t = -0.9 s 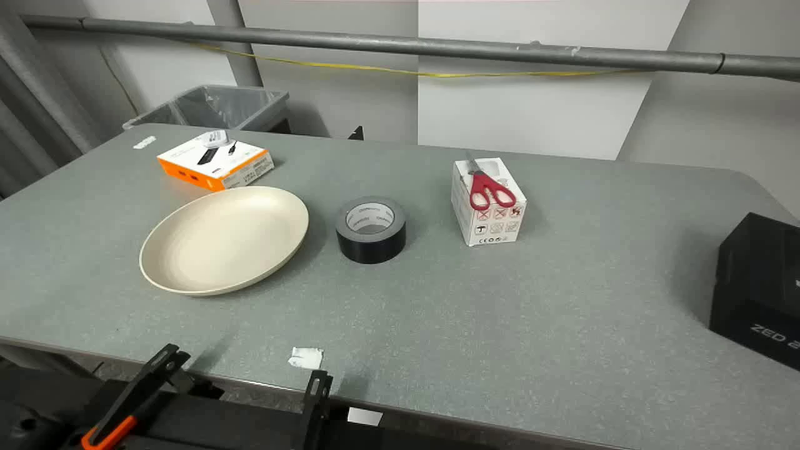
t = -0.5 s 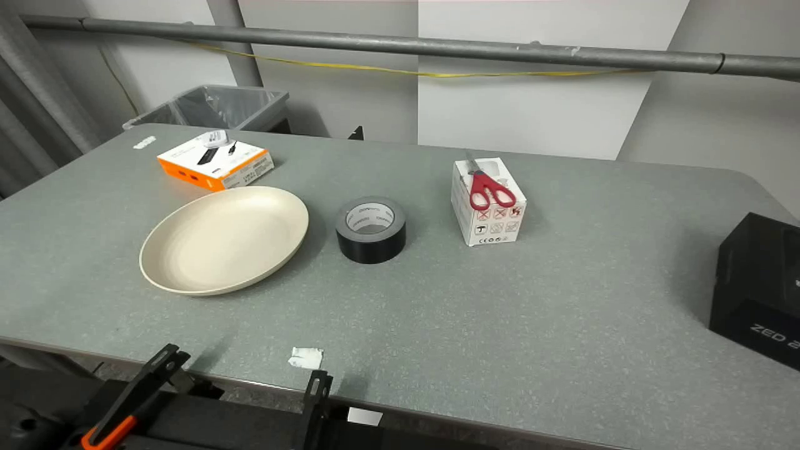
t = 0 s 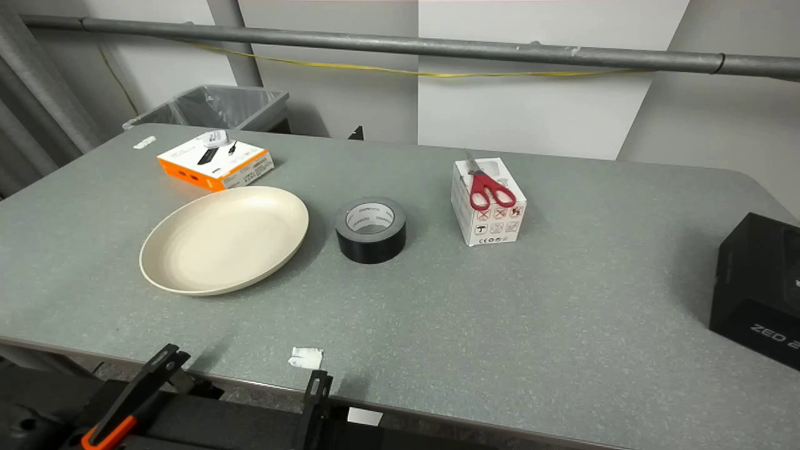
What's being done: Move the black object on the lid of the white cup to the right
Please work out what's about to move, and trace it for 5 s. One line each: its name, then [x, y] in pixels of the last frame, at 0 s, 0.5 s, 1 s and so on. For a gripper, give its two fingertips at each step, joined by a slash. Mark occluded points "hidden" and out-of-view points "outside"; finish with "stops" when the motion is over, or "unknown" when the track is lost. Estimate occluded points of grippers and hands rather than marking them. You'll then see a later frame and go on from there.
black duct tape roll: [371, 230] [371, 230] [371, 230] [371, 230] [371, 230] [371, 230] [371, 230] [372, 229] [368, 223] [326, 206] [285, 195]
cream plate: [225, 240] [225, 240] [225, 240] [225, 240] [225, 240] [225, 240] [225, 240] [225, 240] [223, 240] [211, 242] [202, 244]
black two-finger gripper: outside outside outside [277, 123]/[341, 140] [349, 174]/[392, 194] [350, 177]/[392, 197] [332, 189]/[372, 207] [344, 211]/[372, 223] [344, 212]/[355, 219] [299, 200]/[311, 206] [255, 193]/[268, 198]

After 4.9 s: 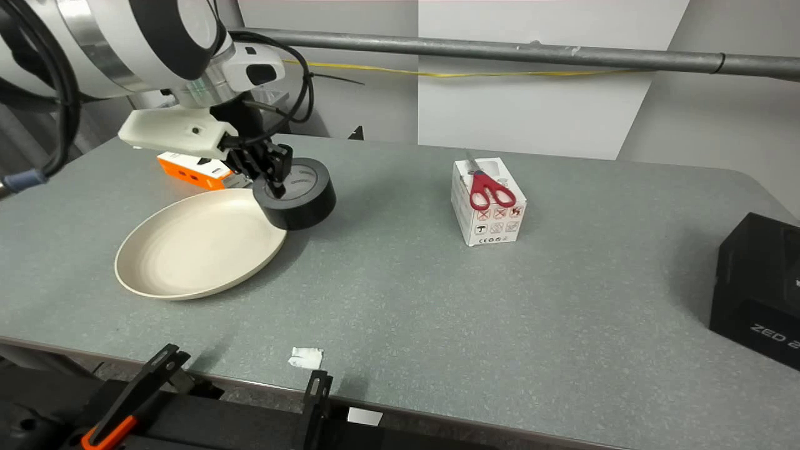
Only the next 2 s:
black duct tape roll: [295, 194] [256, 198] [242, 220] [244, 230] [246, 230]
black two-finger gripper: [266, 191]/[279, 196] [223, 200]/[238, 202] [205, 228]/[224, 224] [199, 246]/[234, 234] [190, 246]/[245, 229]

